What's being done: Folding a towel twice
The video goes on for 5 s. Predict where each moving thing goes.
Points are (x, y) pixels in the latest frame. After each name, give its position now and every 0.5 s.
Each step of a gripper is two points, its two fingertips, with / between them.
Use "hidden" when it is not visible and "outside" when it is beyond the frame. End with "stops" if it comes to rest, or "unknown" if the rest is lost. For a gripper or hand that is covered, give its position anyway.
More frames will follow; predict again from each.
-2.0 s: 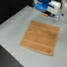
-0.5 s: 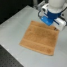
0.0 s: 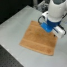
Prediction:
white robot gripper: (48, 31)/(54, 36) (49, 38)/(55, 44) (50, 42)/(55, 49) (50, 47)/(55, 53) (50, 50)/(55, 57) (50, 50)/(54, 58) (49, 50)/(53, 57) (49, 50)/(53, 58) (50, 52)/(52, 56) (50, 53)/(51, 55) (51, 50)/(51, 51)

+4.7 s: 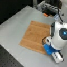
tan towel: (41, 38) (40, 37) (40, 35) (40, 33) (41, 32) (42, 31) (42, 30) (43, 30) (43, 30) (44, 30) (44, 30)
white robot gripper: (50, 54)/(51, 54) (51, 48)/(51, 48) (51, 41)/(51, 42) (50, 35)/(51, 36) (54, 31)/(55, 31) (54, 28)/(55, 29) (54, 26)/(55, 26) (55, 25)/(56, 25) (56, 26)/(57, 26) (57, 28)/(58, 28) (58, 27)/(59, 27)

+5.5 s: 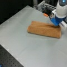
white robot gripper: (58, 26)/(59, 27) (55, 23)/(60, 28) (56, 22)/(61, 26) (57, 20)/(62, 25) (57, 21)/(63, 26) (58, 25)/(63, 30) (58, 29)/(63, 34) (57, 32)/(62, 38) (57, 34)/(62, 40) (57, 36)/(61, 41) (56, 36)/(60, 42)

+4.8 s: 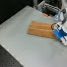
tan towel: (44, 30) (44, 30) (44, 30) (44, 30) (44, 30) (44, 29) (43, 28) (41, 27) (40, 27) (39, 27) (37, 27)
white robot gripper: (56, 36)/(60, 42) (56, 36)/(60, 42) (56, 37)/(60, 42) (57, 38)/(60, 41) (57, 38)/(59, 39) (57, 35)/(58, 36) (53, 28)/(54, 29) (49, 24)/(50, 25) (45, 24)/(45, 24) (40, 24)/(41, 24) (36, 24)/(37, 24)

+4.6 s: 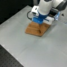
tan towel: (39, 27) (37, 27) (36, 27) (35, 27) (35, 27) (34, 28) (34, 28) (33, 28) (34, 28) (35, 28) (35, 28)
white robot gripper: (39, 24)/(40, 24) (35, 24)/(36, 24) (31, 25)/(32, 25) (28, 26)/(29, 26) (27, 28)/(28, 28) (26, 29)/(27, 29) (25, 29)/(26, 30) (24, 30)/(26, 30) (23, 29)/(27, 30) (21, 29)/(28, 29) (21, 28)/(29, 28)

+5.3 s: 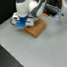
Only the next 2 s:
white robot gripper: (20, 26)/(28, 27) (21, 22)/(29, 23) (24, 20)/(32, 21) (30, 20)/(38, 22) (34, 20)/(42, 23)

